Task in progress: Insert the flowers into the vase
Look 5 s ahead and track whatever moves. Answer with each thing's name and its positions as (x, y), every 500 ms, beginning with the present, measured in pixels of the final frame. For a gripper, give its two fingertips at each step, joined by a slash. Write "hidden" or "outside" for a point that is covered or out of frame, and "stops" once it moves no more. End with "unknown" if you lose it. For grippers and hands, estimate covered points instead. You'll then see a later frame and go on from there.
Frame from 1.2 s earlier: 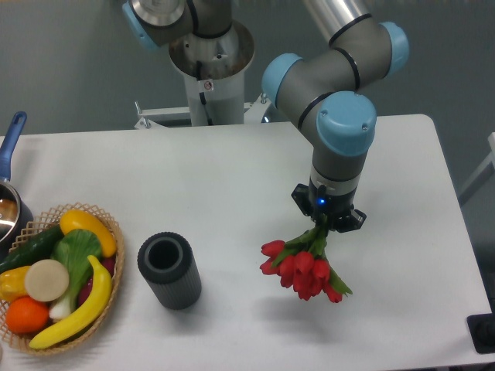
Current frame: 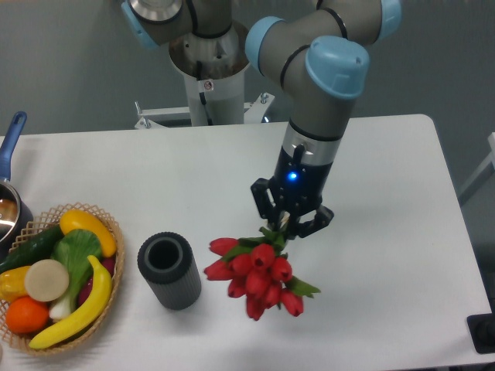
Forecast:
red tulip bouquet: (260, 272) (210, 262) (180, 240) (155, 215) (137, 203) (130, 216) (126, 230) (131, 238) (145, 239) (150, 238) (152, 243)
gripper: (276, 244)/(276, 244) (224, 249)/(224, 249) (189, 240)/(189, 240) (157, 218)/(157, 218) (144, 226)/(144, 226) (140, 236)/(140, 235) (132, 251)/(131, 249) (142, 252)/(139, 249) (156, 253)/(152, 247) (163, 255)/(154, 242) (181, 263)/(153, 223)

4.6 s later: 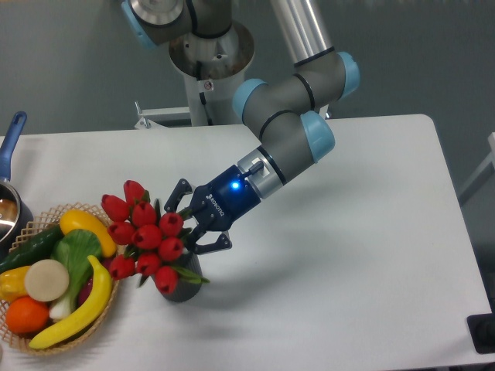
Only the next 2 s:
red tulip bouquet: (149, 238) (152, 244) stops
gripper: (166, 257)/(153, 239) (183, 263)/(154, 222) (197, 256)/(165, 215) (241, 245)/(204, 207) (301, 238)/(257, 211)

